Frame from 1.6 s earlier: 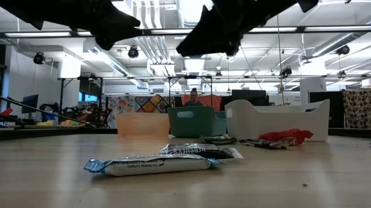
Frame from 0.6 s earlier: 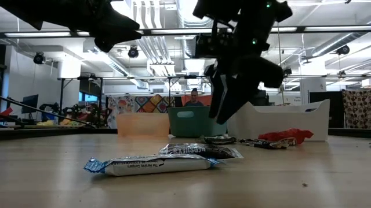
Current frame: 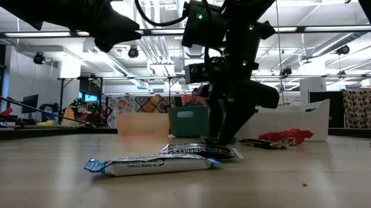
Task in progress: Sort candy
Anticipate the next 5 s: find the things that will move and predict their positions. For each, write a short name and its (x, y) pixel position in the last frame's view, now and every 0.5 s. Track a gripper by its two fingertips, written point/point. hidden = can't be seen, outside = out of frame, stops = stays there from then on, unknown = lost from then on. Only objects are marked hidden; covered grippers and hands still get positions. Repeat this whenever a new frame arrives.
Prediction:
dark wrapped chocolate bar: (219, 140) (215, 139) (211, 138) (183, 126) (144, 96) (155, 82) (146, 93) (146, 103) hidden hidden hidden
robot's left gripper: (140, 36)/(138, 29) (140, 36)/(138, 29) (139, 34)/(138, 27) (125, 20)/(123, 11) (117, 14)/(114, 6) (116, 12)/(113, 4) (115, 9)/(111, 0) (114, 11)/(111, 2) (119, 26)/(116, 17) (107, 57)/(101, 46) outside
robot's right gripper: (223, 144)/(214, 139) (219, 145)/(216, 144) (210, 138)/(209, 138) (182, 124)/(182, 124) (145, 95)/(145, 95) (158, 80)/(158, 80) (149, 91)/(149, 91) (146, 98)/(149, 99) (147, 85)/(154, 86) (167, 47)/(171, 49) (189, 18)/(190, 24)

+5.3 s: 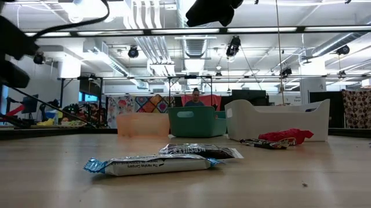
grey wrapped candy bar: hidden hidden hidden hidden hidden hidden (115, 6) (142, 15) (165, 16) (178, 14) (183, 12)
robot's left gripper: outside outside outside outside outside (40, 69)/(28, 68) outside (151, 1)/outside (166, 7)/(166, 3) outside outside
robot's right gripper: (189, 18)/(190, 24) (189, 21)/(189, 27) (189, 20)/(189, 26) (189, 20)/(189, 26) (189, 20)/(189, 26) (183, 19)/(183, 25) (177, 3)/(177, 10) outside outside outside outside

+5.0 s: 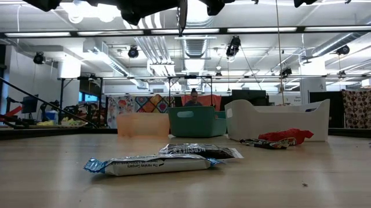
grey wrapped candy bar: (183, 12) (183, 13) (181, 24) (192, 54) (204, 89) hidden hidden hidden hidden hidden hidden
robot's left gripper: outside outside (178, 17)/(180, 10) (142, 48)/(142, 47) (131, 60)/(130, 59) (129, 62)/(129, 62) (129, 64)/(127, 63) (130, 71)/(123, 66) (151, 76)/(140, 68) (171, 107)/(159, 102) (192, 131)/(187, 131)
robot's right gripper: outside outside outside/(170, 3) (182, 39)/(184, 41) (200, 80)/(203, 81) (201, 98)/(204, 98) (199, 98)/(208, 100) (197, 66)/(205, 72) (207, 17)/(212, 30) (220, 0)/(223, 20) (219, 4)/(223, 22)

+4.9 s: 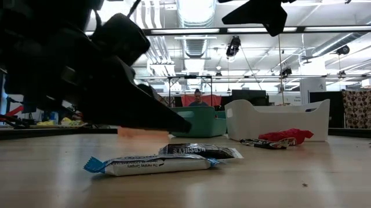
brown Hershey's bar: (200, 151) (200, 151) (197, 150) (195, 136) (183, 99) (157, 73) (143, 93) (134, 104) (139, 104) hidden hidden
white and blue candy bar: (154, 165) (158, 164) (164, 159) stops
robot's left gripper: (187, 124)/(181, 123) (201, 144)/(200, 148) (199, 148)/(199, 151) (200, 140)/(200, 141) (191, 91)/(191, 90) (160, 66)/(160, 65) (146, 89)/(146, 90) (135, 103)/(136, 103) (139, 103)/(140, 103) (138, 103)/(141, 103) (148, 96)/(149, 93)
robot's right gripper: (219, 3)/(223, 22) (220, 5)/(224, 23) (219, 6)/(224, 23) (220, 6)/(224, 24) (220, 6)/(224, 23) (220, 7)/(224, 24) (218, 11)/(223, 26) (217, 14)/(222, 28) (217, 13)/(222, 28) (215, 4)/(221, 21) (237, 18)/(244, 37)

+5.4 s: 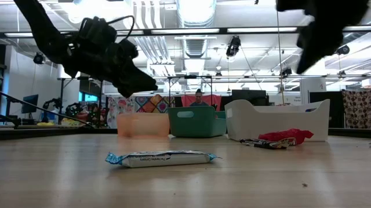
red Skittles packet: (286, 137) (286, 137) (284, 136) (281, 135) (276, 136) (271, 136) (270, 137) (269, 136) (254, 107) (244, 73) (253, 87)
thin black candy bar: (264, 144) (264, 144) (263, 144) (262, 144) (259, 144) stops
robot's left gripper: (156, 88)/(155, 83) (157, 81)/(154, 76) (157, 77)/(154, 71) (157, 78)/(155, 72) (157, 78)/(155, 72) (157, 78)/(155, 72) (157, 78)/(154, 73) (157, 78)/(154, 73) (157, 75)/(154, 69) (155, 65)/(151, 57) (142, 58)/(134, 48)
robot's right gripper: (303, 60)/(299, 72) (333, 109)/(323, 108) (323, 145)/(317, 135) (310, 139)/(307, 129) (304, 134)/(298, 123) (294, 132)/(290, 121) (290, 146)/(288, 134) (290, 141)/(289, 141) (272, 107)/(272, 107) (260, 70)/(260, 70) (265, 83)/(265, 83)

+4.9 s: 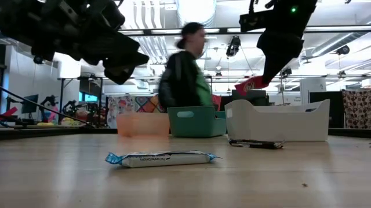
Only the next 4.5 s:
white and blue candy bar: (162, 159) (162, 159) (162, 159) (162, 159) (162, 159) (162, 159) (162, 159) (163, 159) (163, 158) (157, 142)
red Skittles packet: (252, 84) (260, 95) hidden hidden hidden hidden hidden hidden hidden hidden
robot's left gripper: (146, 58)/(139, 48) (129, 51)/(117, 39) (121, 46)/(108, 33) (114, 30)/(101, 14) (154, 63)/(143, 50) (156, 102)/(147, 95) (158, 109)/(147, 98) (171, 139)/(166, 139) (169, 159)/(169, 169) (168, 157)/(167, 161)
robot's right gripper: (266, 82)/(266, 82) (265, 86)/(266, 86) (261, 84)/(264, 82) (250, 55)/(253, 56) (254, 42)/(256, 45) (252, 40)/(255, 43) (251, 39)/(253, 43) (250, 39)/(252, 42) stops

